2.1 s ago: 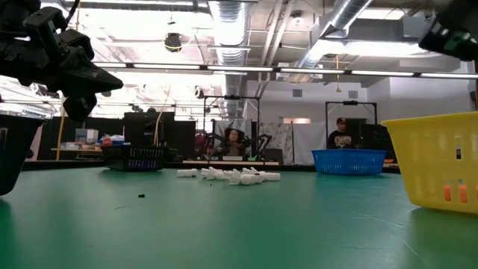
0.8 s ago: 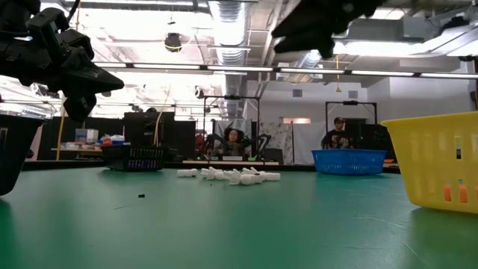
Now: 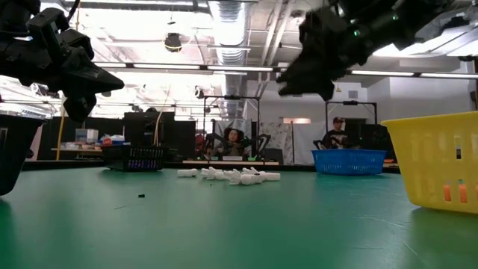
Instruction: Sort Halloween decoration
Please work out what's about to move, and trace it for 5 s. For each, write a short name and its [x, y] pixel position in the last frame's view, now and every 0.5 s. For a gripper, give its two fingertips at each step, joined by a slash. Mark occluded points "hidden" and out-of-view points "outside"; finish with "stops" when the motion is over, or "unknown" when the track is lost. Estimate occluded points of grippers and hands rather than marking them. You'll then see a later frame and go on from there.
white skeleton hand: [267, 176] [267, 176] [267, 176] [268, 176] [270, 176] hidden hidden [272, 84] hidden hidden hidden
robot's right gripper: [275, 78]/[278, 91] [277, 125]/[280, 131] [266, 166]/[269, 167] [269, 188]/[271, 187] [273, 178]/[274, 178] [271, 118]/[271, 119] [271, 91]/[272, 92] [269, 86]/[269, 88] [258, 66]/[259, 69] [231, 24]/[232, 28] [142, 10]/[144, 14]

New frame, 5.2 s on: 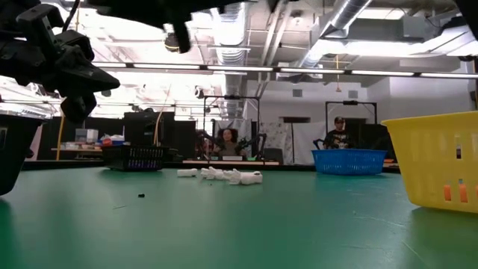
robot's right gripper: outside/[99, 3] outside outside outside [124, 62]/[137, 77] [216, 28]/[219, 39] [229, 41]/[232, 51] [221, 88]/[226, 96] [209, 144]/[215, 148] [207, 156]/[212, 155] [208, 176]/[213, 175]

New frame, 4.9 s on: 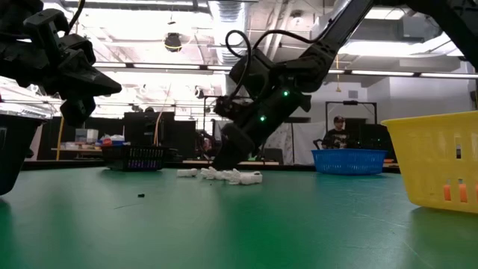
white skeleton hand: [217, 172] [217, 172] [217, 172] [181, 105] [135, 34] [121, 7] hidden hidden hidden hidden hidden
robot's right gripper: [208, 173]/[213, 171] [212, 179]/[214, 178] [213, 173]/[214, 173] [184, 112]/[185, 113] [139, 32]/[141, 34] outside outside outside outside [122, 61]/[130, 72] [185, 116]/[182, 124]

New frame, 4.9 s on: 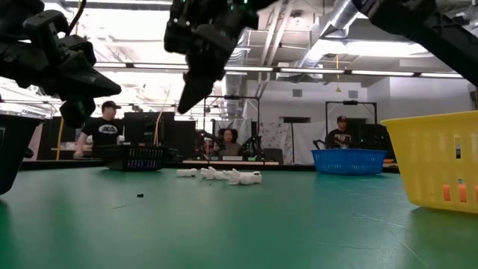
robot's left gripper: [118, 90]/[118, 90] [118, 90]/[118, 90] [123, 91]/[123, 91] [125, 92]/[125, 92] [125, 94]/[125, 94] [125, 97]/[125, 97] [125, 97]/[125, 97] [125, 97]/[125, 97] [125, 97]/[125, 97] [125, 97]/[125, 97] [125, 102]/[125, 102]
robot's right gripper: [182, 105]/[181, 112] [204, 135]/[198, 146] [237, 82]/[231, 93] [212, 110]/[206, 113] [179, 149]/[178, 148] [185, 167]/[182, 165] [184, 177]/[183, 176] [186, 168]/[186, 168] [132, 86]/[131, 87] [74, 23]/[74, 24] outside

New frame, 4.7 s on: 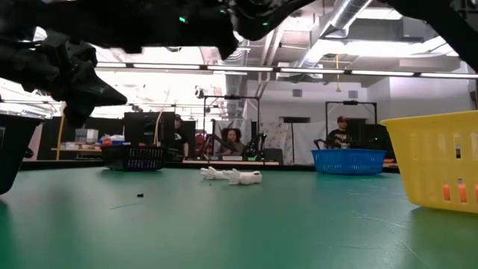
white skeleton hand: [213, 174] [213, 174] [213, 174] [213, 174] [213, 174] [213, 174] [213, 174] [213, 174] [213, 175] [211, 173] [191, 147]
robot's right gripper: [29, 6]/[29, 8] outside outside [74, 6]/[74, 27] [272, 42]/[267, 51] [274, 82]/[272, 88] [239, 127]/[238, 134] [202, 140]/[203, 143] [203, 172]/[206, 171] [207, 180]/[210, 179] [183, 151]/[184, 152]

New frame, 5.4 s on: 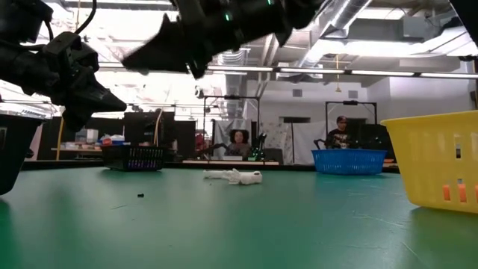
robot's right gripper: [129, 62]/[130, 64] outside/[73, 2] outside outside [163, 7]/[164, 23] outside/[298, 4] [310, 51]/[307, 57] [273, 109]/[273, 113] [218, 136]/[222, 139] [211, 177]/[216, 175] [215, 181]/[217, 180]

